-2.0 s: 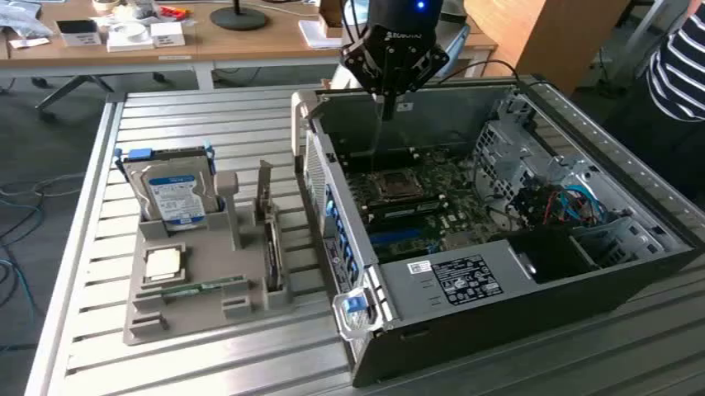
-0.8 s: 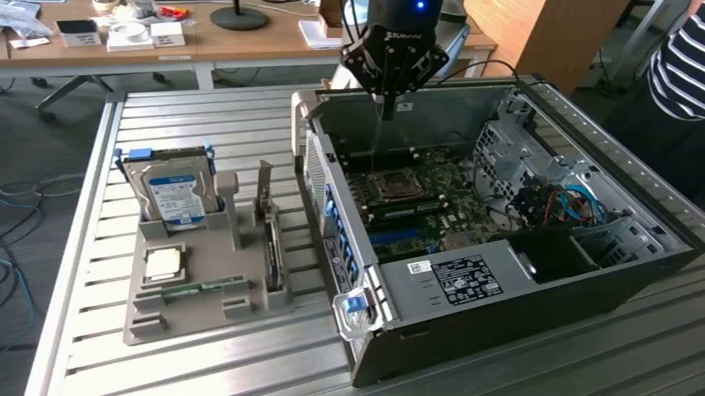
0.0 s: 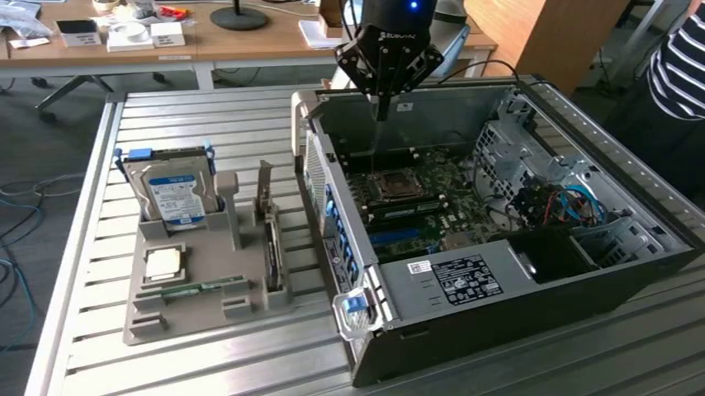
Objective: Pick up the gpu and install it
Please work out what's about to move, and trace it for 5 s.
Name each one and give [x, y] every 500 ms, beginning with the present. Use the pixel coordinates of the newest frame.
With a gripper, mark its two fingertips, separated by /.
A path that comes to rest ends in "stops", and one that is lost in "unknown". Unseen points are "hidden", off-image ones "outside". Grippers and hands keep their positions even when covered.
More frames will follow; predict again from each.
gripper: [379, 111]/[379, 111] [376, 112]/[376, 112] [372, 112]/[372, 112] [368, 113]/[367, 113] [362, 113]/[362, 113] [357, 114]/[357, 114] [352, 114]/[352, 114] [347, 115]/[346, 115] [341, 116]/[341, 116] [335, 116]/[334, 116] [328, 117]/[327, 117]

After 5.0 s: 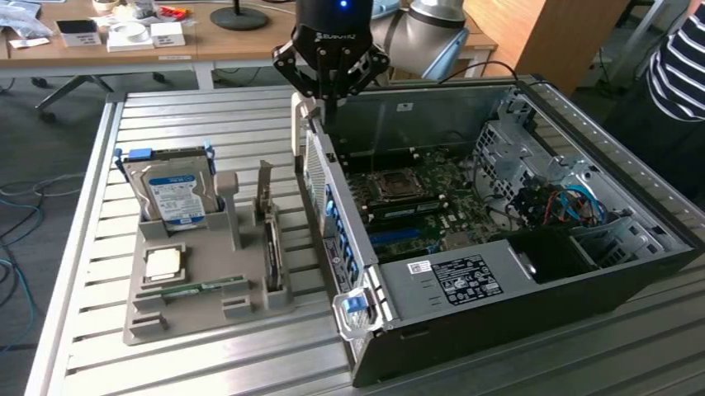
gripper: [328, 117]/[327, 117] [320, 118]/[320, 118] [312, 119]/[311, 119] [304, 120]/[303, 120] [296, 121]/[296, 121] [289, 122]/[288, 122] [281, 123]/[281, 123] [276, 123]/[275, 123] stops

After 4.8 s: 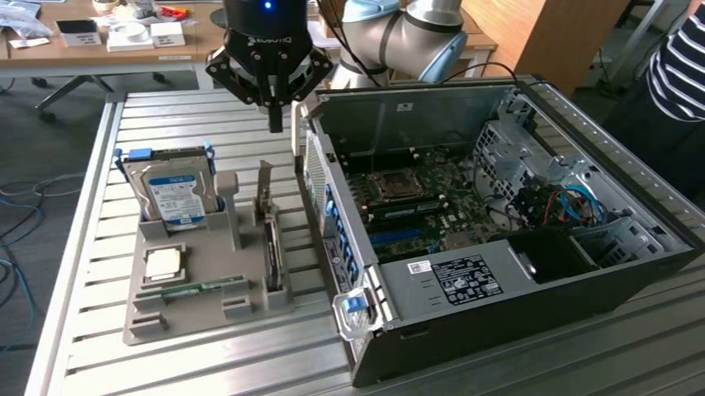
gripper: [275, 126]/[274, 126] [274, 129]/[274, 129] [273, 132]/[273, 132] [272, 134]/[271, 134] [270, 137]/[270, 137] [269, 140]/[269, 140] [270, 144]/[269, 144] [270, 148]/[269, 148] [271, 153]/[270, 153] [271, 157]/[271, 157] [272, 161]/[271, 161]

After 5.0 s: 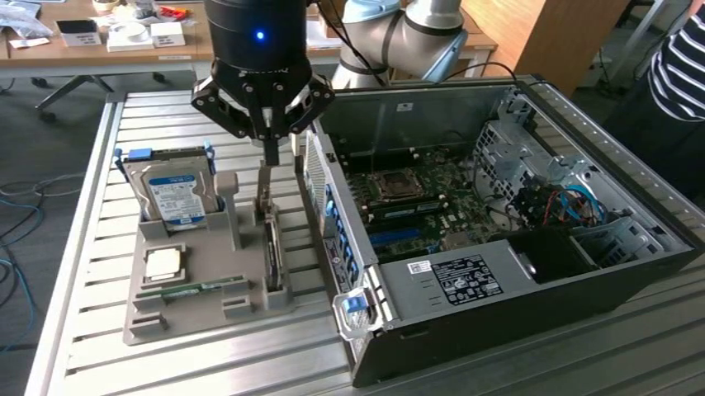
gripper: [272, 161]/[271, 161] [272, 165]/[271, 165] [271, 167]/[271, 167] [271, 167]/[271, 167] [270, 168]/[270, 168] [270, 168]/[270, 168] [270, 168]/[270, 168] [270, 168]/[270, 168] [278, 168]/[262, 169] [285, 167]/[255, 170] [285, 169]/[255, 172]

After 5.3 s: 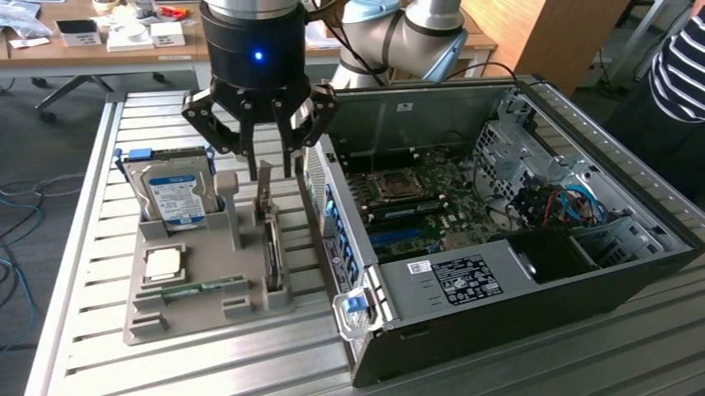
gripper: [286, 172]/[256, 176] [286, 178]/[256, 181] [286, 184]/[257, 187] [286, 187]/[258, 190] [286, 187]/[258, 190] [286, 191]/[258, 194] [286, 196]/[258, 199] [285, 200]/[258, 203] [284, 204]/[257, 207] [284, 208]/[257, 211] [283, 211]/[256, 214]

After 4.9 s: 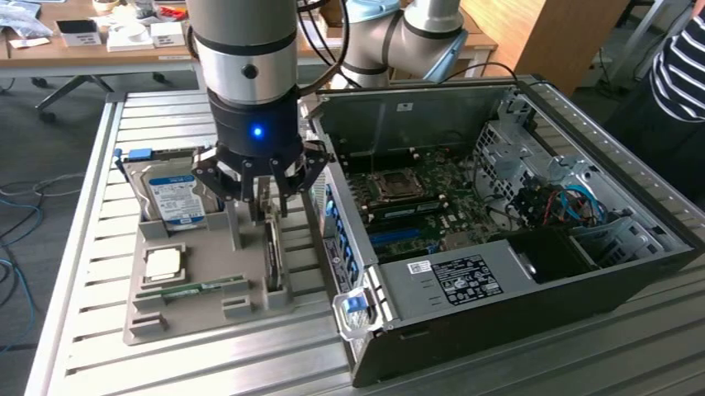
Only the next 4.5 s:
gripper: [283, 210]/[256, 214] [283, 212]/[256, 215] [283, 212]/[257, 216] [284, 216]/[257, 220] [284, 220]/[258, 224] [284, 224]/[259, 227] [284, 227]/[259, 230] stops

